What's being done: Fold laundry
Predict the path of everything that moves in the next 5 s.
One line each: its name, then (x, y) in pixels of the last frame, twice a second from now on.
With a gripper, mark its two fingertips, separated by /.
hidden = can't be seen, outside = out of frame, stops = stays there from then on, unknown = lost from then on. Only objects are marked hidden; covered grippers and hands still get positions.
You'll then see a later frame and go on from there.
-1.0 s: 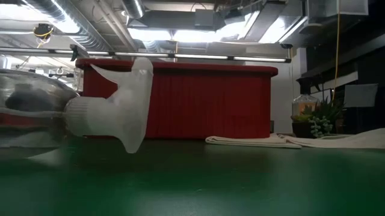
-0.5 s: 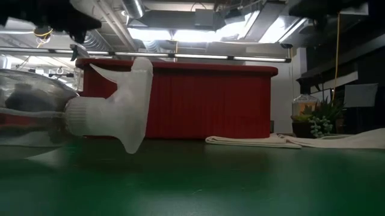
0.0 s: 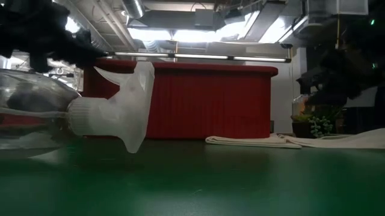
left gripper: (108, 53)/(106, 56) (105, 29)/(105, 32) (96, 8)/(95, 11) (92, 3)/(92, 6) (92, 2)/(91, 5) (94, 31)/(93, 33) (96, 38)/(95, 41) (98, 46)/(97, 49) (99, 50)/(98, 53) stops
right gripper: (307, 100)/(309, 103) (307, 105)/(309, 108) (304, 92)/(305, 95) (300, 80)/(301, 83) stops

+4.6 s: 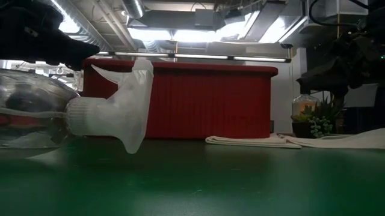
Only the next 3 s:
right gripper: (300, 80)/(301, 83) (300, 79)/(301, 83) (302, 73)/(303, 76) (309, 49)/(310, 52) stops

